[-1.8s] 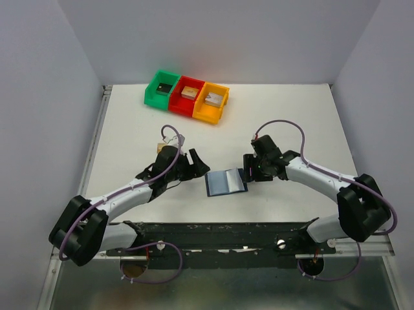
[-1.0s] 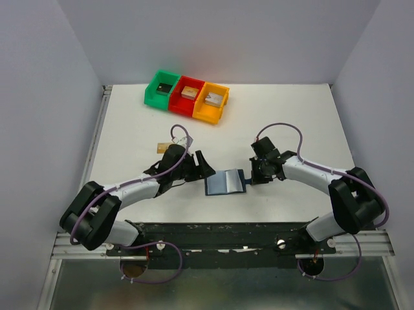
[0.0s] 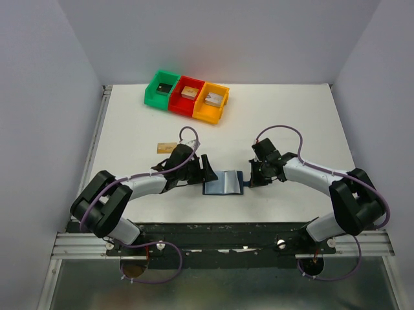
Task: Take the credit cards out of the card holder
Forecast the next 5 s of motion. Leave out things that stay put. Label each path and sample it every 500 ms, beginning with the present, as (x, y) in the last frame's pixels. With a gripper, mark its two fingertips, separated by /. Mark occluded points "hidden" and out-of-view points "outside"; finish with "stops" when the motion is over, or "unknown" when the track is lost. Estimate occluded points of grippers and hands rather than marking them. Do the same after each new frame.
robot's left gripper: (206, 179)/(217, 178) (208, 179)/(219, 178) (208, 179)/(220, 178) (207, 175)/(219, 174) (207, 178)/(220, 178) (212, 180)/(224, 180) (216, 178)/(227, 180) (222, 176)/(233, 179) stops
robot's right gripper: (251, 186)/(251, 186) (250, 186)/(250, 186) (250, 186)/(250, 186) (250, 186)/(250, 186) (250, 186)/(250, 186) (249, 187)/(249, 187) (249, 187)/(249, 187) (249, 187)/(249, 187) (250, 187)/(250, 187) (254, 188)/(254, 188) (254, 181)/(259, 181)

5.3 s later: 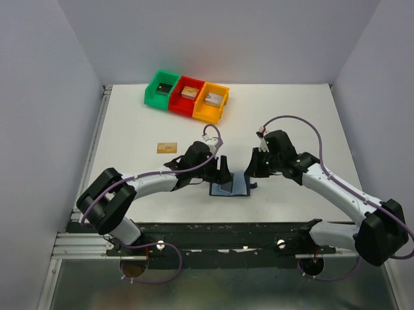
robot's left gripper: (221, 176)/(233, 179) (210, 176)/(223, 178) (220, 175)/(228, 177) (219, 178)/(227, 180) (218, 178)/(220, 179) (217, 181)/(217, 181) stops
robot's right gripper: (245, 174)/(245, 174) (237, 181)/(237, 181) (240, 188)/(240, 188) (239, 182)/(242, 182) (226, 178)/(231, 179) (224, 179)/(228, 181) (225, 181)/(229, 182) stops

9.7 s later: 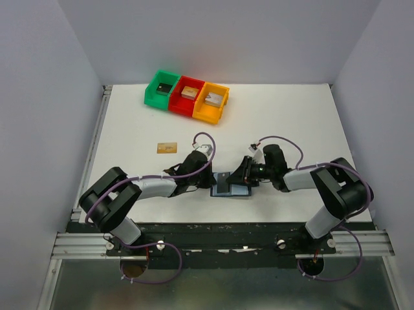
black credit card: (223, 183) (225, 183) (226, 183) (228, 183) (229, 183) (231, 183) (234, 181) (236, 180) (242, 179) (240, 181) (226, 188)
robot's left gripper: (216, 182)/(216, 182) (219, 182)/(219, 182) (219, 183)/(219, 183) (220, 183)/(220, 183) (219, 183)/(219, 183) (219, 183)/(219, 183) (218, 183)/(218, 183) (218, 183)/(218, 183) (216, 184)/(216, 184) (211, 171)/(224, 173) (202, 157)/(210, 167)
robot's right gripper: (226, 180)/(228, 182) (225, 181)/(227, 183) (223, 180)/(225, 182) (227, 183)/(228, 185) (228, 184)/(230, 185) (230, 184)/(232, 185) (233, 182)/(234, 182) (236, 181)/(236, 181) (242, 182)/(242, 182) (244, 174)/(244, 174) (227, 184)/(227, 184)

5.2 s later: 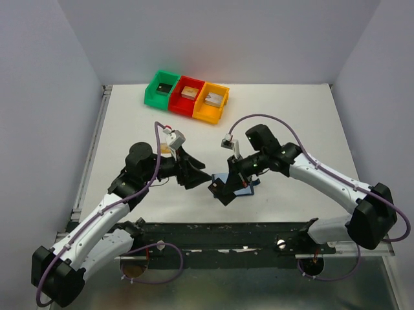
black credit card: (222, 192) (222, 193) (222, 194) (222, 194) (222, 194) (215, 183) (204, 165) (192, 146) (195, 148) stops
robot's left gripper: (206, 165)/(212, 176) (209, 177)/(212, 186) (213, 182)/(215, 187) (215, 184)/(215, 187) (216, 187)/(216, 188) (216, 188)/(216, 188) (205, 169)/(205, 169) (192, 142)/(192, 142) (191, 144)/(191, 144) (191, 142)/(191, 142) (188, 145)/(189, 144)
robot's right gripper: (223, 192)/(223, 192) (223, 194)/(223, 194) (223, 195)/(223, 195) (223, 195)/(223, 195) (223, 195)/(223, 195) (223, 196)/(223, 195) (236, 166)/(247, 158) (244, 169)/(258, 165) (239, 174)/(251, 170) (236, 176)/(249, 171) (236, 176)/(248, 172)

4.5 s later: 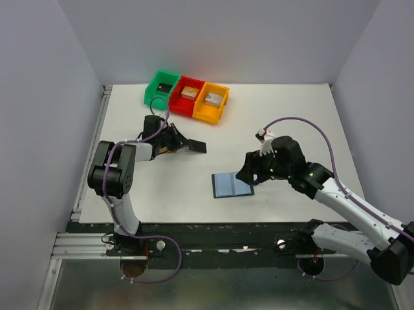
robot's left gripper: (191, 142)/(191, 142) (188, 145)/(189, 144) (181, 145)/(183, 144) (169, 140)/(181, 135) (183, 164)/(197, 157) (176, 166)/(188, 158) (199, 164)/(212, 161) (211, 175)/(224, 175) (210, 180)/(223, 180) (210, 181)/(223, 181) (213, 182)/(226, 182)
robot's right gripper: (236, 176)/(249, 171) (236, 176)/(248, 172) (239, 175)/(253, 171) (256, 170)/(271, 171) (256, 179)/(266, 180) (255, 181)/(262, 182) (256, 182)/(256, 182) (253, 183)/(253, 183) stops

